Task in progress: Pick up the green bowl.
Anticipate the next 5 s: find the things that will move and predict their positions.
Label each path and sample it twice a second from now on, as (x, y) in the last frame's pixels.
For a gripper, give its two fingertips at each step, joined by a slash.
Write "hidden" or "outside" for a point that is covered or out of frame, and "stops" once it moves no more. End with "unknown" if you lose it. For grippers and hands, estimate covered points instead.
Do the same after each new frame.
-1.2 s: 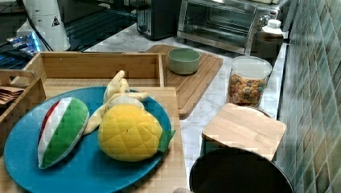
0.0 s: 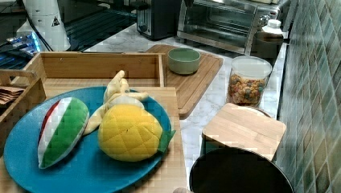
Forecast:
green bowl: (184, 61) (184, 61) (184, 61) (184, 61) (184, 61) (184, 61) (183, 60) (183, 60) (178, 57) (166, 52) (173, 29)
robot gripper: (156, 5)/(189, 8) (155, 17)/(185, 21) (154, 30)/(184, 34) (155, 40)/(185, 43) (158, 47)/(186, 49) (161, 52)/(186, 54) (163, 54)/(180, 55) (165, 55)/(174, 56) (161, 55)/(166, 54) (149, 51)/(155, 47) (158, 22)/(163, 23)

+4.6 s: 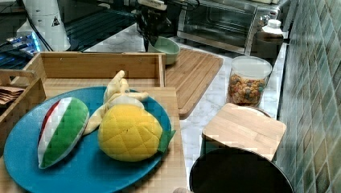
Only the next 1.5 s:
green bowl: (164, 51) (173, 29) hidden hidden
robot gripper: (147, 50)/(152, 46) (158, 22)/(163, 23) outside outside

